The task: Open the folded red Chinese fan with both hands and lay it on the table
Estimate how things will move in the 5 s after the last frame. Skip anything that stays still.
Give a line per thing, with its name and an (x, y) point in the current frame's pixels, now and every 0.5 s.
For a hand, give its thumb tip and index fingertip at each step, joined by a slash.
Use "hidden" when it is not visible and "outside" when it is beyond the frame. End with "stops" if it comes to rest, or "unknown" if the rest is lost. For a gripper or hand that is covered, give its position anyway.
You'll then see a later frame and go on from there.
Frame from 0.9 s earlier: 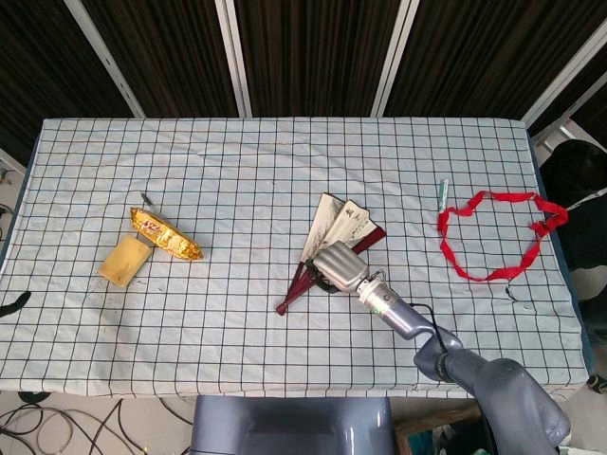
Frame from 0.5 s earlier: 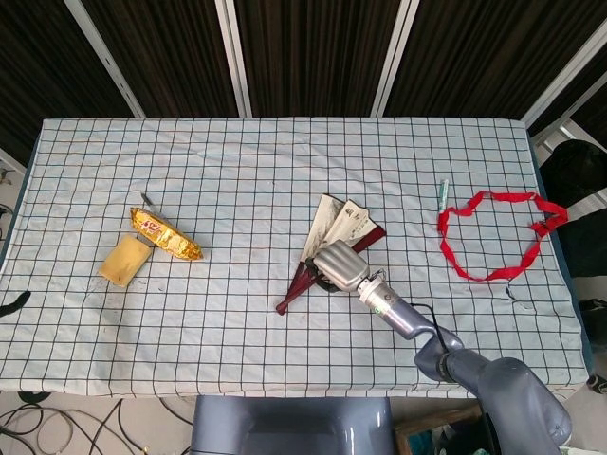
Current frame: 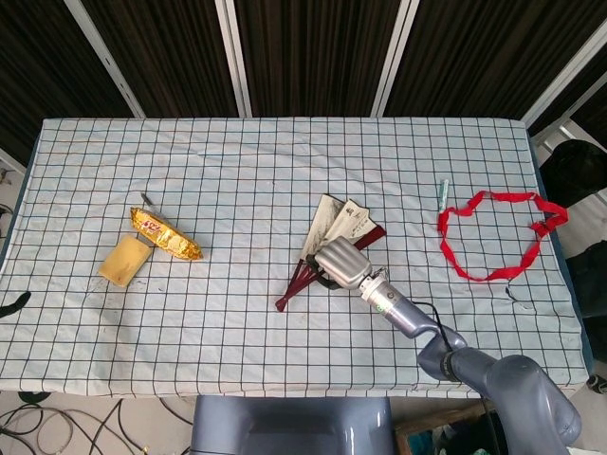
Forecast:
red Chinese folding fan: (332, 242) (318, 233) (305, 222) (299, 201) (294, 186) (288, 179) (283, 173) (281, 173) (280, 173) (287, 171) (292, 174)
left robot hand: (29, 294)/(0, 232) (40, 287)/(2, 223) (70, 269)/(35, 202) (132, 240)/(120, 172) (183, 218)/(182, 172) (221, 216)/(221, 180) (251, 212)/(247, 179) (265, 206)/(255, 179) (271, 198)/(259, 181) (258, 192)/(255, 184) (235, 187)/(234, 180)
right robot hand: (315, 272)/(318, 268) (305, 250)/(308, 246) (295, 226)/(297, 221) (289, 197)/(290, 191) (286, 179)/(286, 173) (285, 171)/(285, 165) (282, 163)/(282, 156) (280, 162)/(280, 156) (279, 164)/(279, 157) (291, 168)/(291, 160) (325, 170)/(326, 163)

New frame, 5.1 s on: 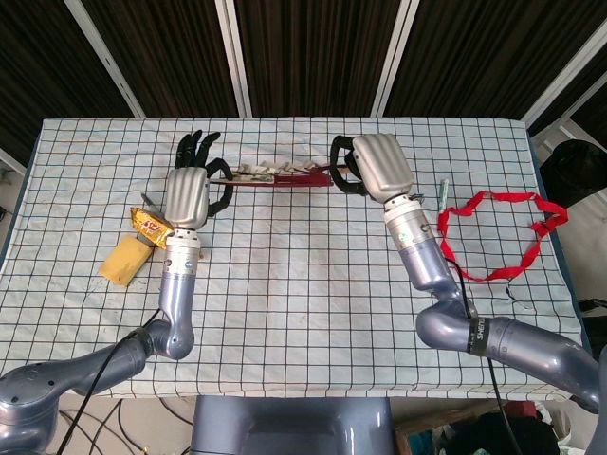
red Chinese folding fan: (292, 175) (323, 185) (340, 190) (358, 184) (368, 187) (362, 199) (358, 217) (370, 253) (345, 270) stops
left robot hand: (230, 186)/(230, 179) (217, 186)/(217, 179) (223, 189)/(223, 183) (238, 183)/(238, 178) (246, 187)/(245, 181) (241, 200)/(240, 193) (230, 219)/(228, 206) (206, 242)/(203, 207) (183, 249)/(178, 205) (123, 273)/(111, 214) (66, 299)/(45, 230)
right robot hand: (333, 171)/(334, 164) (370, 182)/(371, 176) (389, 186)/(390, 180) (405, 181)/(407, 174) (416, 186)/(418, 179) (419, 202)/(420, 195) (418, 231)/(417, 217) (420, 272)/(411, 226) (432, 299)/(423, 237) (477, 312)/(482, 247) (521, 324)/(539, 256)

